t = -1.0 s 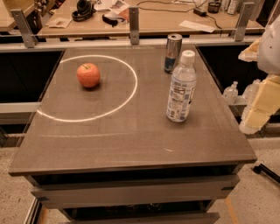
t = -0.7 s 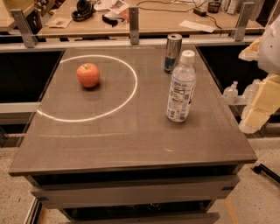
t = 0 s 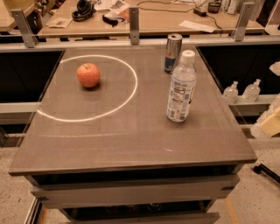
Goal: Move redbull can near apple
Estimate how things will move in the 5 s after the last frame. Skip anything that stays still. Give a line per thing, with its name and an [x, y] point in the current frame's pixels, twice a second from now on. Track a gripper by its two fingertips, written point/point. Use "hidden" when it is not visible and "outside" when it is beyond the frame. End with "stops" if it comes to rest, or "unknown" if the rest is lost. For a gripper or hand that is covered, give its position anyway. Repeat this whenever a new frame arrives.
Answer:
robot gripper: [256, 133]/[271, 68] [263, 141]/[278, 80] [260, 139]/[278, 82] [253, 132]/[278, 79] [245, 125]/[277, 76] [236, 110]/[267, 65] [226, 95]/[256, 54] [215, 90]/[243, 54] [204, 84]/[230, 53] [187, 79]/[216, 54] [175, 73]/[204, 51]

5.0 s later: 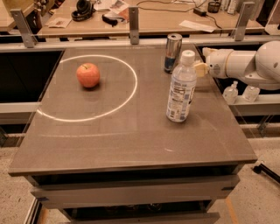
Red Bull can: [173, 53] [173, 53] [173, 53] [173, 54] [175, 54] [186, 51] [203, 50] [219, 55] [233, 65] [237, 80] [234, 94]
robot gripper: [175, 73]/[204, 51] [166, 69]/[192, 46] [161, 65]/[182, 44] [159, 60]/[175, 43] [163, 57]/[171, 46] [174, 55]/[181, 45] [189, 53]/[195, 43] [204, 58]/[211, 48] [217, 67]/[224, 57] [219, 82]/[227, 72] [217, 96]/[224, 85]

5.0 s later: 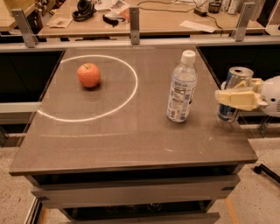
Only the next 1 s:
Red Bull can: [234, 94] [227, 102] [220, 105]
robot gripper: [217, 96]/[224, 85] [210, 103]/[216, 92] [204, 105]/[209, 95]

